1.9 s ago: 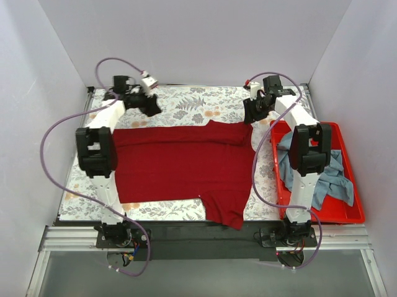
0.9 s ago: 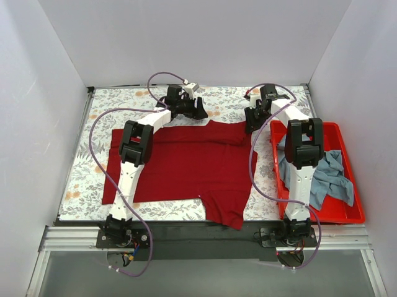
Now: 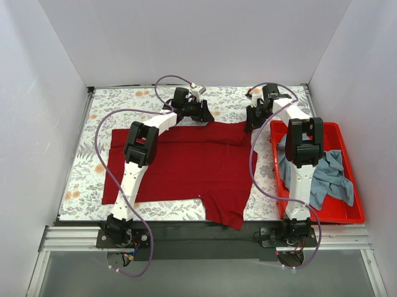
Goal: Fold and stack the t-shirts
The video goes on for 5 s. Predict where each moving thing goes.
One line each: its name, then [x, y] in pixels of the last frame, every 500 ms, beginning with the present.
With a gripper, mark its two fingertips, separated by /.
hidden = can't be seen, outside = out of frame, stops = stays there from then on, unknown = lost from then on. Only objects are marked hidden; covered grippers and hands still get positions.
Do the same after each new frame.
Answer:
robot's left gripper: [214, 120]/[217, 117] [217, 120]/[217, 120] [215, 123]/[215, 123] [214, 122]/[214, 122] [206, 145]/[206, 145] [200, 159]/[201, 158] [188, 140]/[191, 139] [185, 138]/[188, 137] [179, 153]/[182, 152] [178, 138]/[182, 138] [172, 133]/[175, 132]
robot's right gripper: [246, 130]/[247, 130] [246, 129]/[246, 129] [246, 123]/[246, 123] [247, 134]/[247, 134] [243, 153]/[243, 153] [239, 167]/[239, 165] [232, 146]/[236, 140] [235, 146]/[241, 142] [238, 144]/[244, 140] [229, 127]/[234, 123] [236, 131]/[240, 128]

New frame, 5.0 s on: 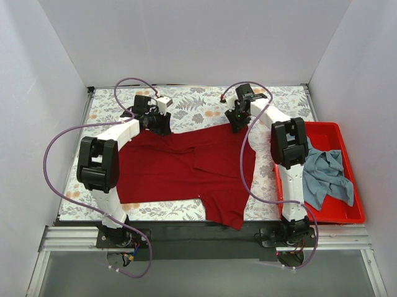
dark red t-shirt: [185, 170] [190, 165] [190, 165] [190, 165] [190, 165] [190, 165] [190, 165] [188, 160] [183, 150] stops
robot's left gripper: [172, 133]/[175, 131] [173, 137]/[176, 136] [175, 130]/[178, 128] [175, 140]/[177, 139] [174, 143]/[176, 142] [163, 137]/[165, 136] [141, 134]/[144, 132] [132, 133]/[134, 131] [129, 124]/[134, 117] [109, 113]/[120, 105] [123, 150]/[133, 145]
robot's right gripper: [235, 131]/[238, 128] [248, 133]/[252, 131] [239, 132]/[243, 130] [206, 127]/[208, 125] [199, 145]/[201, 143] [199, 149]/[201, 148] [230, 129]/[234, 127] [240, 129]/[243, 127] [234, 118]/[243, 112] [228, 125]/[239, 107] [235, 186]/[237, 176]

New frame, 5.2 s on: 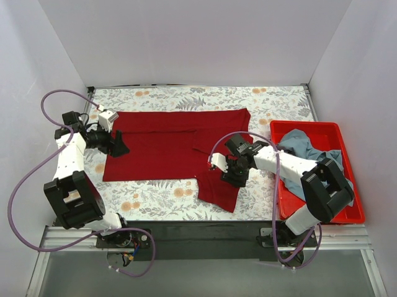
robot's left gripper: [123, 151]/[133, 146] [123, 154]/[133, 147] [118, 170]/[124, 171] [115, 181]/[120, 184] [115, 183]/[120, 187] [116, 186]/[121, 190] [115, 179]/[120, 183] [117, 188]/[122, 192] [120, 191]/[120, 191] [116, 180]/[116, 180] [117, 167]/[117, 167]
robot's right gripper: [235, 186]/[237, 176] [235, 187]/[236, 182] [236, 183]/[236, 183] [239, 182]/[239, 182] [240, 184]/[240, 184] [241, 185]/[241, 185] [241, 185]/[241, 185] [241, 185]/[241, 185] [242, 185]/[242, 185] [242, 173]/[242, 173] [239, 157]/[239, 157]

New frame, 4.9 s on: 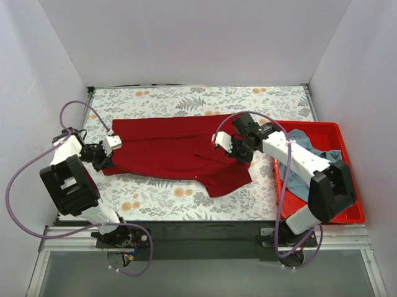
dark red t-shirt: [184, 149] [182, 143] [180, 139] stops
robot's left gripper: [117, 170]/[117, 170] [116, 159]/[116, 159] [115, 152]/[115, 152] [116, 148]/[116, 148] [119, 147]/[119, 147] [119, 146]/[119, 146] [116, 144]/[121, 142] [121, 155]/[126, 149] [120, 154]/[125, 147] [141, 141]/[146, 137] [187, 127]/[192, 125]
robot's right gripper: [239, 160]/[239, 160] [239, 143]/[239, 143] [238, 132]/[238, 132] [237, 130]/[237, 130] [238, 131]/[238, 131] [235, 128]/[235, 128] [244, 129]/[247, 123] [246, 156]/[250, 152] [242, 157]/[246, 153] [244, 149]/[244, 149] [245, 149]/[245, 149]

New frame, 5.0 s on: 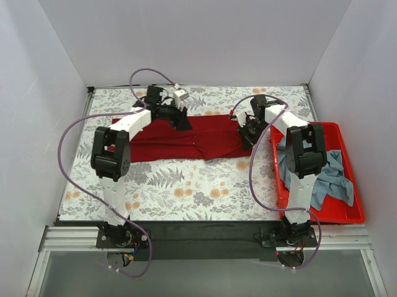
robot's left gripper: [191, 128]/[196, 126] [219, 132]/[225, 131] [225, 134]/[230, 132] [227, 137]/[232, 135] [231, 135]/[231, 135] [232, 132]/[232, 132] [231, 134]/[231, 134] [230, 130]/[230, 130] [227, 125]/[227, 125] stops

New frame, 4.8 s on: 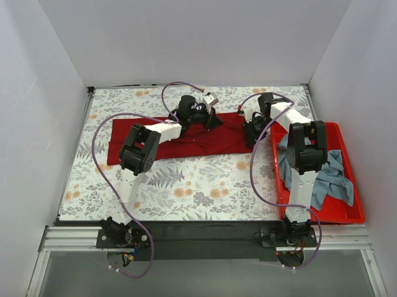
dark red t-shirt: [181, 137] [181, 137] [181, 137] [180, 140] [180, 143] [179, 147] stops
robot's left gripper: [225, 124]/[225, 124] [224, 125]/[224, 125] [202, 118]/[207, 115] [144, 128]/[147, 125] [137, 157]/[139, 156] [136, 154]/[140, 151] [190, 153]/[194, 158] [207, 167]/[210, 175] [209, 168]/[211, 175] [210, 168]/[210, 168] [206, 147]/[206, 147]
robot's right gripper: [248, 147]/[250, 146] [248, 147]/[250, 146] [249, 144]/[250, 143] [243, 136]/[244, 135] [243, 150]/[244, 149] [243, 160]/[246, 158] [241, 147]/[246, 145] [238, 148]/[243, 147] [239, 148]/[243, 147] [240, 148]/[240, 148] [236, 139]/[237, 139]

